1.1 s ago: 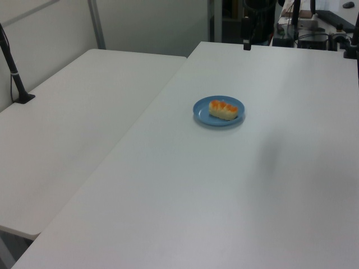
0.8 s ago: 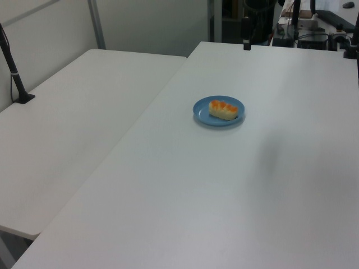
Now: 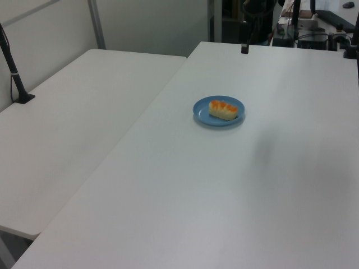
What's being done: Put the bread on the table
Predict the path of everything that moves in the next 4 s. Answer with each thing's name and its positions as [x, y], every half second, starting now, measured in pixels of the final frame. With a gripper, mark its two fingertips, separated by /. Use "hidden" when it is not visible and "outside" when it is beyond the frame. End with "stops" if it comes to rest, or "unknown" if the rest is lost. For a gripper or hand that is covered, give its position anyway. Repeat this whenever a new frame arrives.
yellow bread with orange top: [223, 110] [223, 110] [223, 110] [223, 110] [223, 109] [224, 101] [222, 117] [216, 144] [215, 148]
gripper: [254, 42]/[246, 54] [242, 67]/[232, 79] [232, 95]/[222, 107] [230, 101]/[219, 113] [225, 109]/[221, 114] [225, 99]/[221, 104] [222, 116]/[220, 122] [216, 141]/[213, 151] [212, 117]/[206, 133]

